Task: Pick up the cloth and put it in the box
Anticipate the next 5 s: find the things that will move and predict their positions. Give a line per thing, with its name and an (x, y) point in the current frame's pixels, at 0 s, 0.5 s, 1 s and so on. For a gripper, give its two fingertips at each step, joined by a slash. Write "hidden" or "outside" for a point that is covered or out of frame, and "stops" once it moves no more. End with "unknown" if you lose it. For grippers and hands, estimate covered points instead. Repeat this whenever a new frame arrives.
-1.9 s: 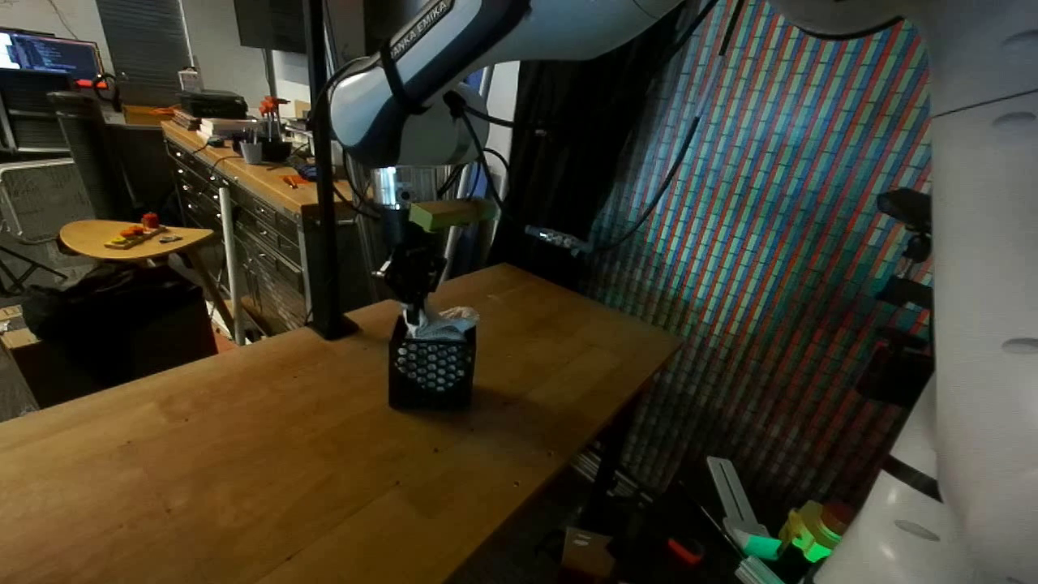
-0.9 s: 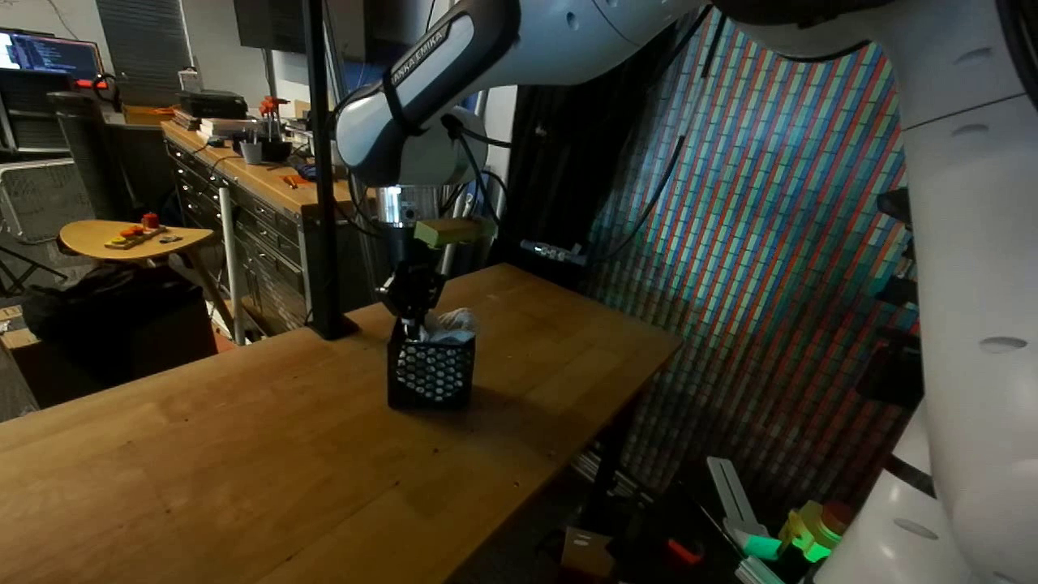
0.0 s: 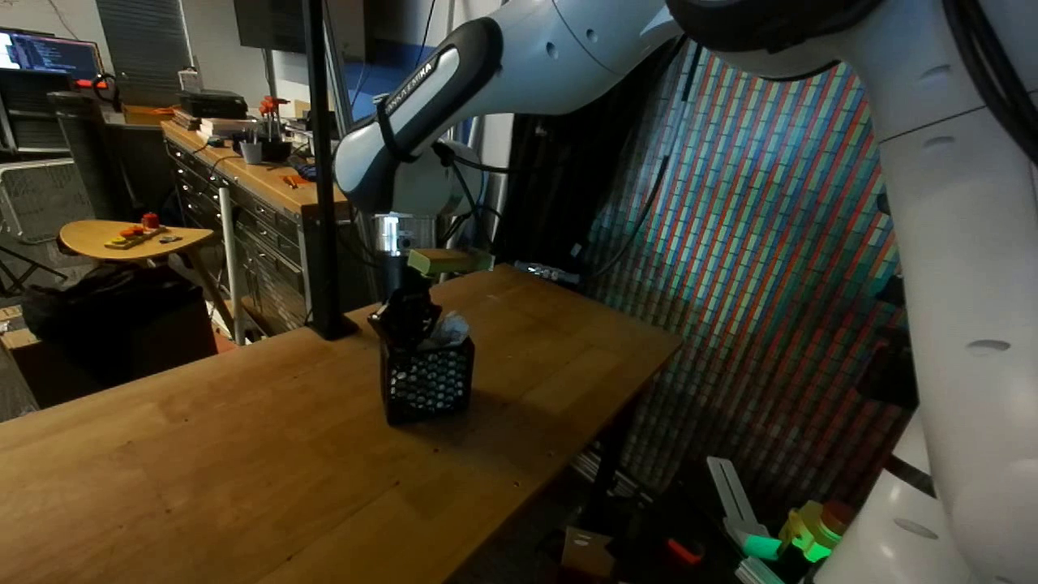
light blue-white cloth: (431, 363) (420, 376) (416, 390) (423, 389) (427, 386) (427, 386) (427, 386) (427, 387) (426, 393) (423, 405) (419, 411)
black perforated box: (427, 375) (416, 386) (410, 397) (417, 403) (420, 404) (420, 404) (420, 404) (420, 404) (420, 404) (418, 406) (410, 414)
gripper: (412, 368)/(409, 369) (395, 382)/(391, 382) (390, 402)/(372, 402) (453, 364)/(407, 373) (474, 323)/(441, 334) (453, 303)/(448, 306) (441, 308)/(438, 309) (433, 334)/(430, 336) (424, 371)/(421, 372) (412, 419)/(409, 420) (389, 440)/(386, 441)

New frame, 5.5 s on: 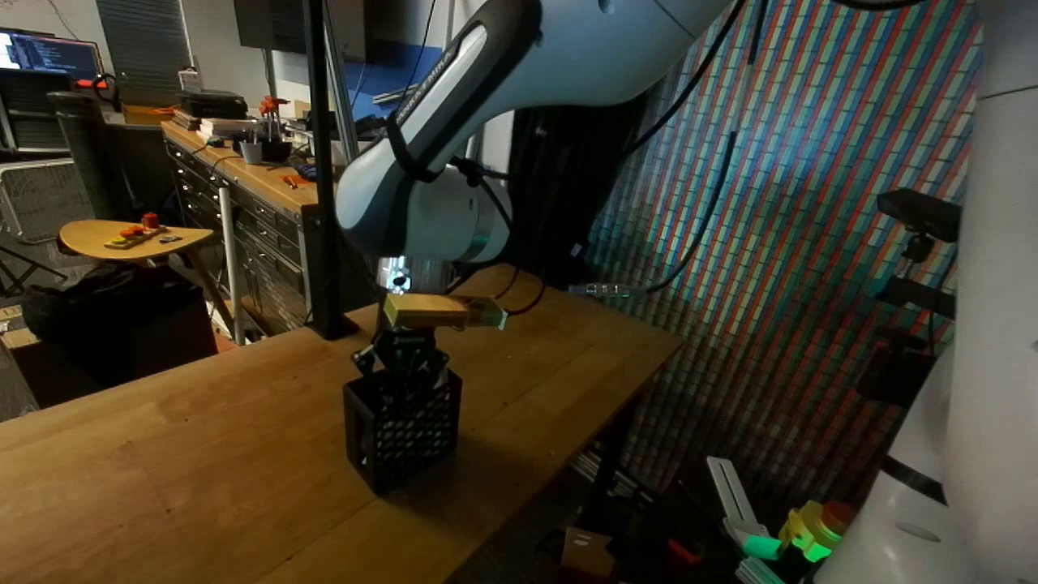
gripper: (399, 417)/(394, 417) (417, 351)/(414, 352) (430, 332)/(426, 334) (446, 327)/(440, 329) (449, 340)/(430, 350) (445, 351)/(427, 361) (436, 359)/(432, 361) (435, 359)/(431, 361) (420, 344)/(417, 345) (407, 337)/(403, 339) (415, 341)/(411, 344)

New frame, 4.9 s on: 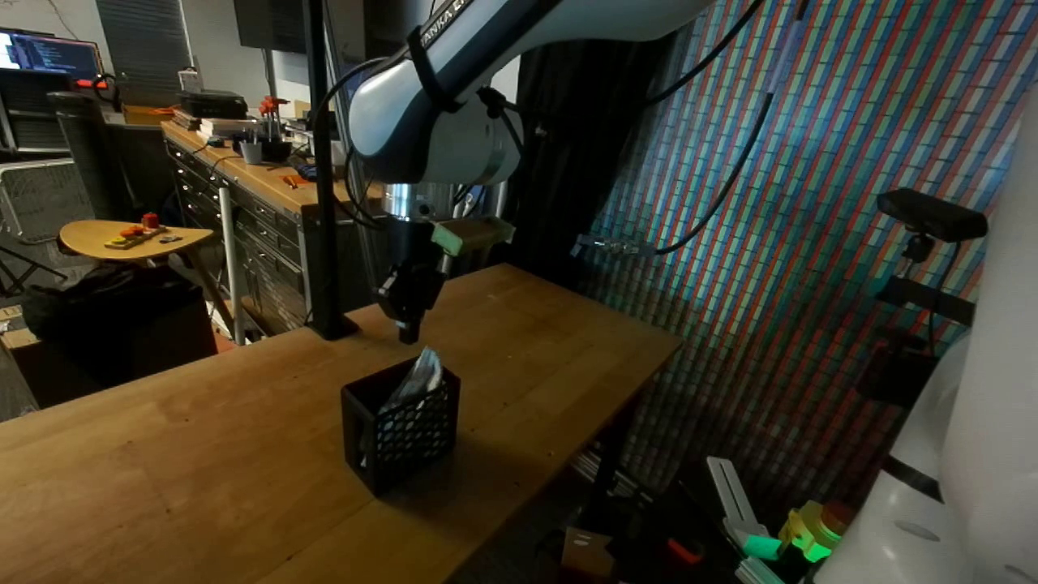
light blue-white cloth: (412, 406) (412, 406) (412, 406) (412, 406) (412, 406) (412, 406) (411, 406) (406, 410) (396, 420) (391, 426) (391, 428)
gripper: (412, 340)/(408, 342) (438, 342)/(425, 349) (439, 348)/(429, 354) (436, 354)/(433, 356) (433, 354)/(430, 356) (431, 355)/(427, 357) (430, 354)/(427, 356) (411, 357)/(407, 359) (371, 383)/(367, 385) (360, 408)/(355, 410) (362, 417)/(357, 419)

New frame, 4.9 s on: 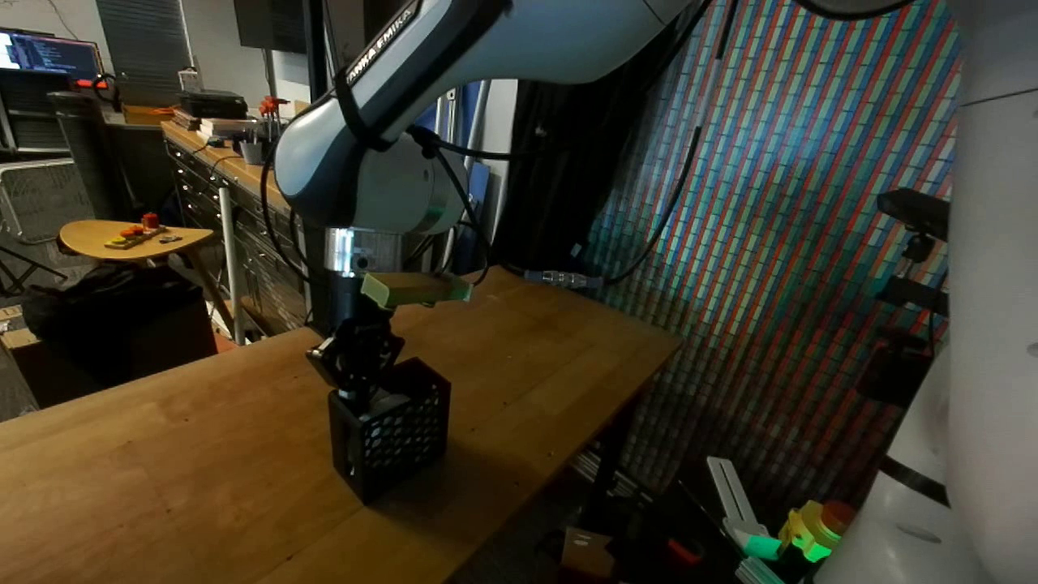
gripper: (361, 413)/(356, 415) (358, 417)/(353, 418) (361, 413)/(347, 417) (392, 396)/(347, 408) (404, 381)/(368, 393) (405, 366)/(381, 374) (397, 358)/(395, 359) (418, 359)/(415, 360) (421, 367)/(417, 368) (410, 398)/(407, 399) (388, 429)/(384, 431)

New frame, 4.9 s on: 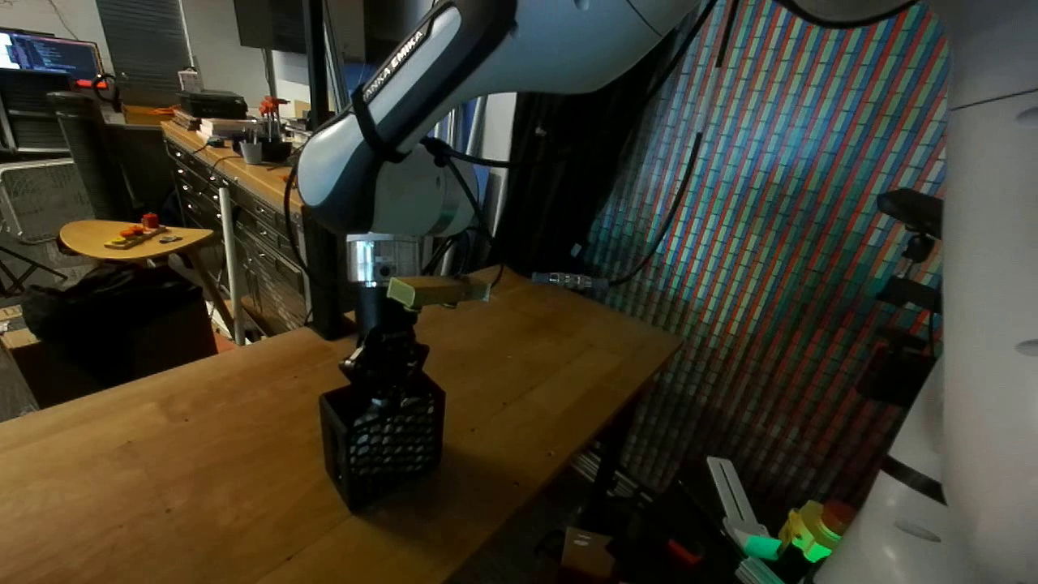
light blue-white cloth: (388, 440) (383, 446) (377, 447) (372, 446) stops
black perforated box: (381, 436) (377, 436) (372, 437) (365, 438) stops
gripper: (395, 422)/(391, 424) (374, 444)/(370, 446) (362, 458)/(357, 460) (337, 474)/(332, 475) (356, 426)/(350, 428) (374, 381)/(368, 382) (380, 376)/(374, 378) (380, 373)/(375, 376) (358, 385)/(352, 387) (360, 420)/(354, 422) (364, 423)/(358, 425)

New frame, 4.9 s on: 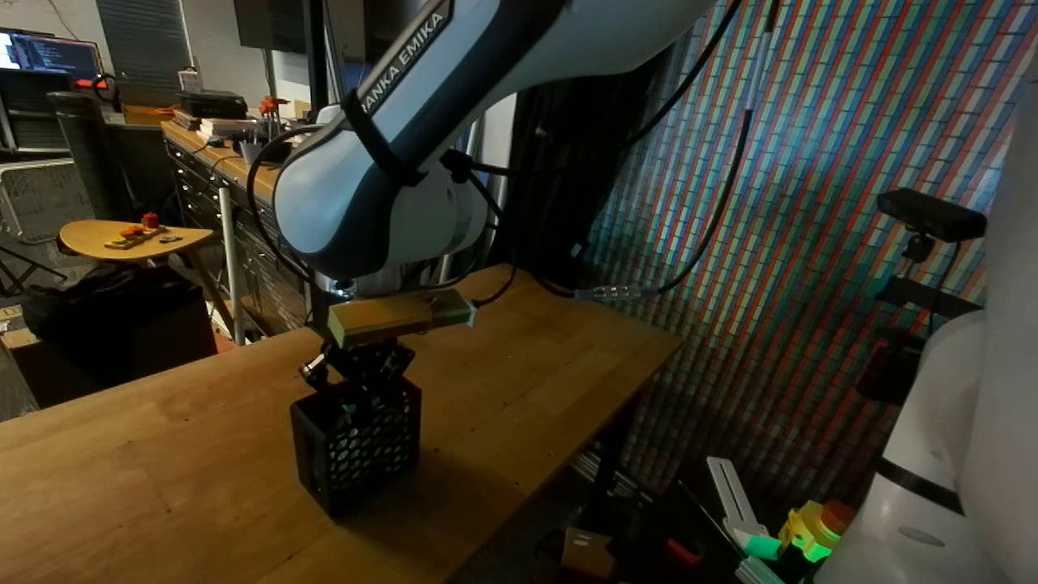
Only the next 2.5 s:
light blue-white cloth: (365, 446) (365, 449) (366, 457) (365, 468) (370, 467) (373, 460)
gripper: (365, 422)/(359, 424) (359, 431)/(353, 433) (348, 453)/(341, 454) (346, 473)/(339, 475) (354, 473)/(347, 474) (356, 408)/(350, 410)

